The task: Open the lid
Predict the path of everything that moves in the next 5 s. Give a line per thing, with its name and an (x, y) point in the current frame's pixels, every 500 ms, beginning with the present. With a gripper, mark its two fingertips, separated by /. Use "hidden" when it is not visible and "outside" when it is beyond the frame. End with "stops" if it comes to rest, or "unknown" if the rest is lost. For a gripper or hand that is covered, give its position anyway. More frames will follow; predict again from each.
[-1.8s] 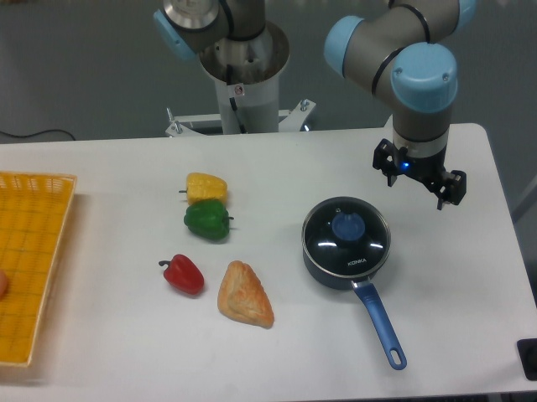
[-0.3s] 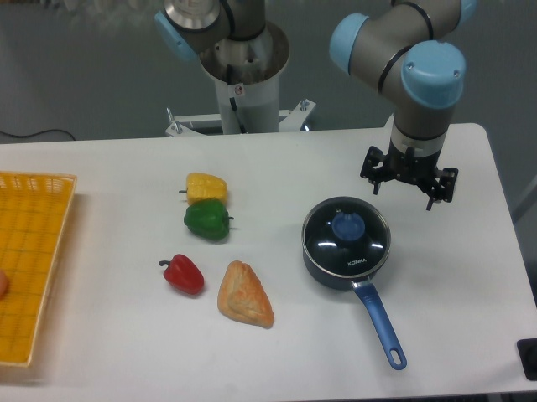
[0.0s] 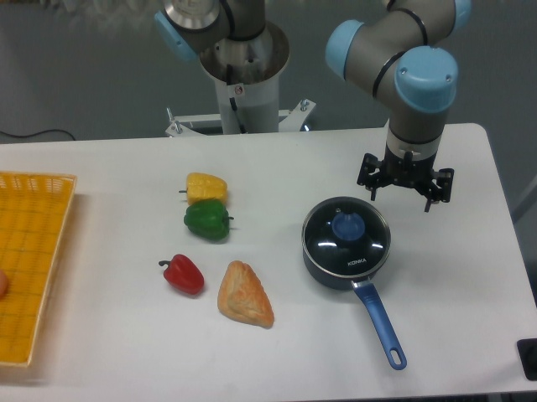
gripper: (425, 208)/(376, 197) (421, 207)/(371, 205) (388, 229)/(339, 225) (372, 232)/(325, 226) (374, 226)/(327, 220) (375, 229)/(328, 222) (374, 230)/(328, 224) (370, 231)/(327, 225) (367, 232)/(329, 227) (360, 232)/(335, 229) (358, 232)/(337, 230)

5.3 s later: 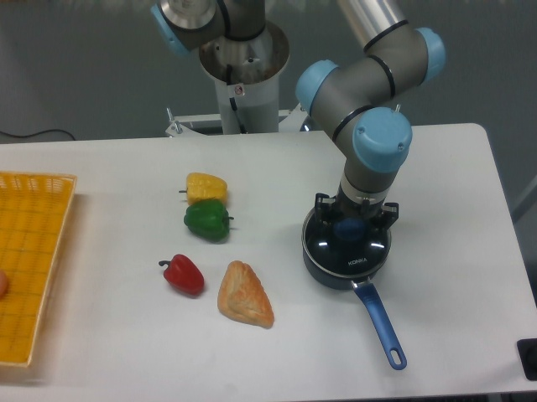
glass lid with blue knob: (347, 237) (352, 234) (366, 226) (387, 213) (409, 201) (425, 192) (430, 194) (430, 203) (426, 206) (423, 208) (421, 209)
gripper: (357, 232)/(338, 229) (361, 230)/(343, 228) (376, 218)/(358, 213) (399, 207)/(381, 200) (419, 195)/(402, 187) (440, 184)/(424, 174) (439, 187)/(423, 178) (442, 200)/(426, 191) (436, 204)/(421, 195) (433, 205)/(419, 196) (432, 207)/(417, 197)

